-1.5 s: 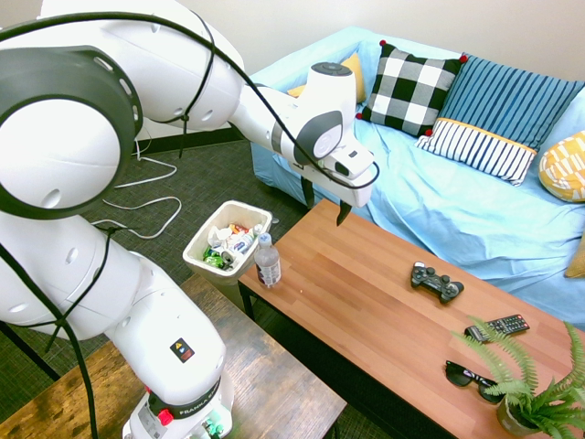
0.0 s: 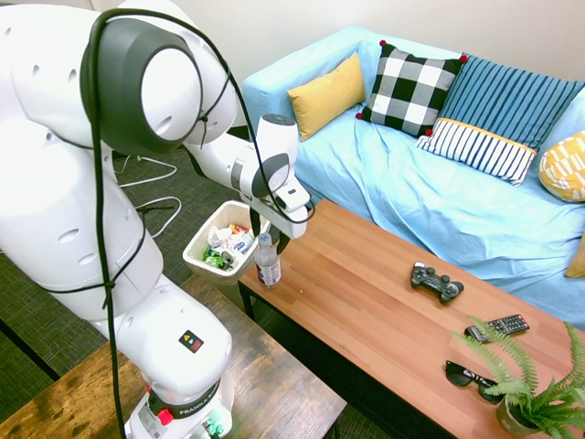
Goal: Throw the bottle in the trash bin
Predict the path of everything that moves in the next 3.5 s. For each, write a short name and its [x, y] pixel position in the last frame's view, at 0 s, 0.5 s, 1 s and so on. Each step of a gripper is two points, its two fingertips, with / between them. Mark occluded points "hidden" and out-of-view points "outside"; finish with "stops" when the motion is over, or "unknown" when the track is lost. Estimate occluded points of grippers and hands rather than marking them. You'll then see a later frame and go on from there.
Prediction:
clear plastic bottle: [267, 262] [267, 262] [267, 262] [269, 259] [262, 225] [245, 197] [228, 201] [220, 208]
gripper: [281, 253]/[260, 236] [276, 256]/[256, 239] [278, 256]/[258, 239] [275, 252]/[262, 241] [274, 216]/[267, 211] [234, 182]/[226, 179] [227, 187]/[220, 186] [227, 192]/[217, 191]

